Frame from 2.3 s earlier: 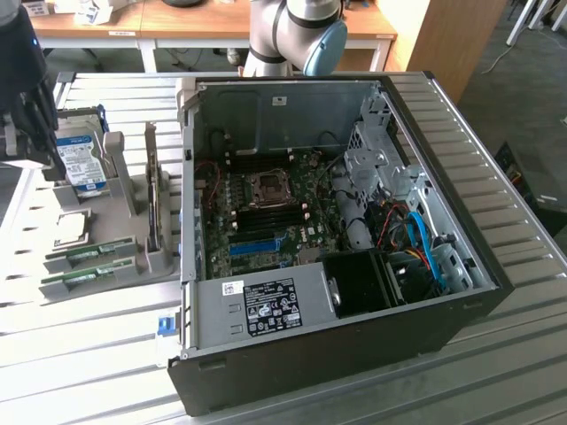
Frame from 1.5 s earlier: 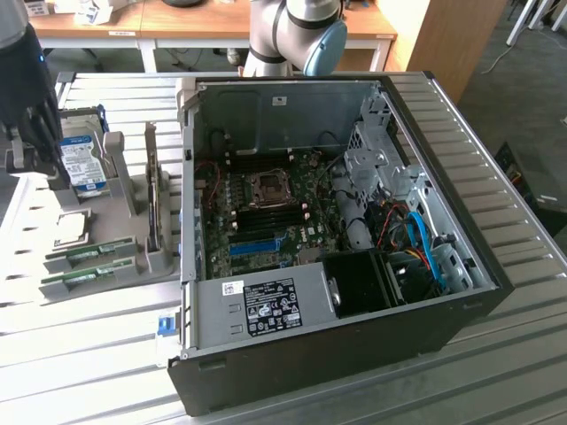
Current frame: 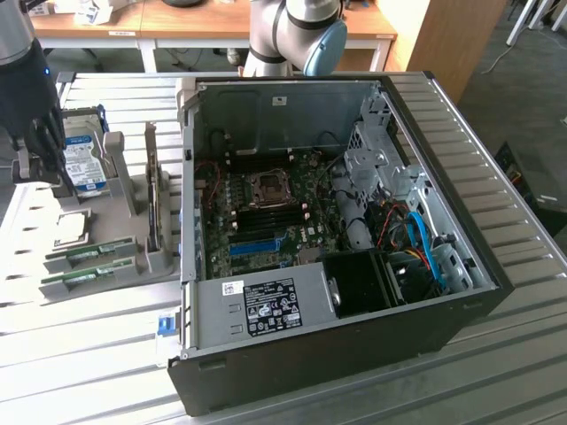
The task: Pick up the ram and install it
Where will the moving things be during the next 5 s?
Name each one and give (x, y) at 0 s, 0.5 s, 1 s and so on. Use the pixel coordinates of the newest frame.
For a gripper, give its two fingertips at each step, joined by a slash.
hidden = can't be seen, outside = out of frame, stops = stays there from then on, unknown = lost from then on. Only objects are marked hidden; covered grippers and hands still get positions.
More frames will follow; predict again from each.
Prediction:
black two-finger gripper: (63, 197)/(66, 188) (62, 200)/(66, 187) (61, 203)/(66, 186) (60, 204)/(66, 188) (59, 209)/(64, 192) (58, 215)/(63, 198) (57, 220)/(62, 203) (58, 223)/(63, 206) (58, 227)/(64, 210) (59, 230)/(65, 213) (60, 234)/(65, 216)

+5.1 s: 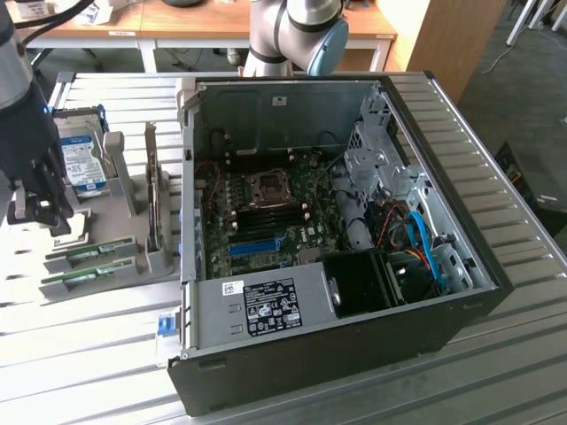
black two-finger gripper: (60, 235)/(66, 217) (63, 239)/(68, 222) (64, 240)/(68, 224) (64, 242)/(68, 225) (63, 244)/(67, 226) (63, 244)/(67, 227) (64, 247)/(69, 230) (66, 250)/(70, 232) (67, 252)/(72, 235) (69, 255)/(73, 237) (70, 257)/(74, 239)

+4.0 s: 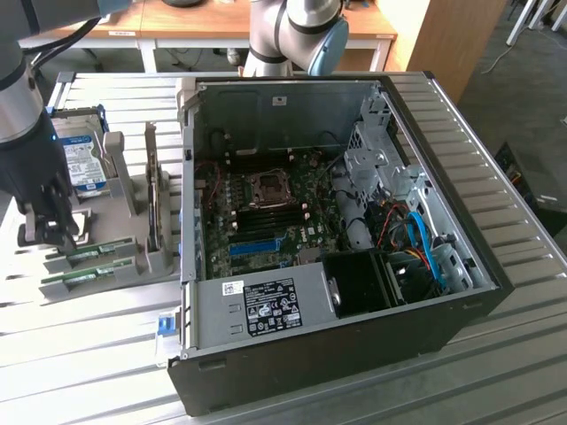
black two-finger gripper: (67, 252)/(72, 235) (69, 255)/(73, 237) (70, 257)/(74, 239) (72, 259)/(75, 242) (73, 262)/(76, 244) (73, 263)/(76, 245) (72, 265)/(76, 247) (72, 266)/(75, 249) (72, 267)/(75, 250) stops

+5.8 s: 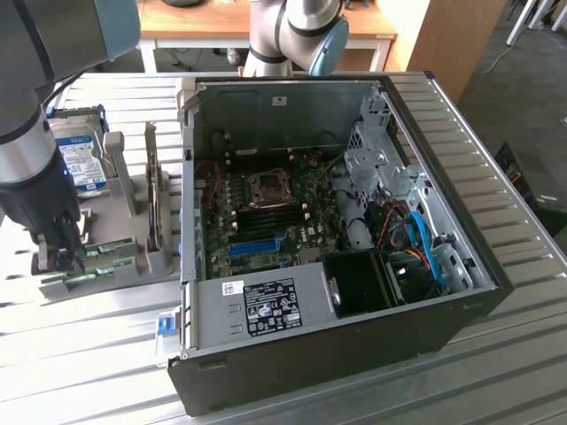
black two-finger gripper: (76, 274)/(80, 256) (77, 276)/(80, 258) (77, 278)/(81, 261) (78, 281)/(81, 263) (78, 281)/(82, 263) (79, 282)/(82, 264) (82, 281)/(86, 263) (86, 280)/(90, 263) (90, 280)/(94, 262) (94, 279)/(97, 262) (98, 278)/(100, 261)

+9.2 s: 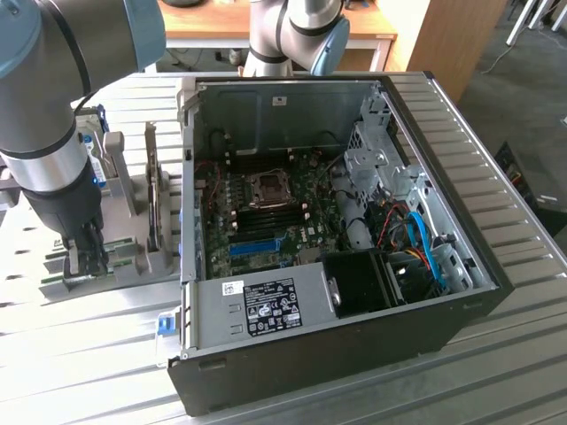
green RAM stick: (89, 274) (89, 274) (89, 274) (89, 274) (89, 274) (88, 273) (87, 272) (85, 269) (83, 265) (81, 261) (79, 257)
black two-finger gripper: (98, 273)/(100, 267) (98, 272)/(100, 267) (98, 271)/(99, 267) (98, 271)/(99, 267) (98, 271)/(99, 267) (98, 270)/(99, 267) (97, 268)/(98, 265) (95, 265)/(96, 261) (94, 261)/(95, 257) (92, 257)/(93, 253) (90, 253)/(91, 249)

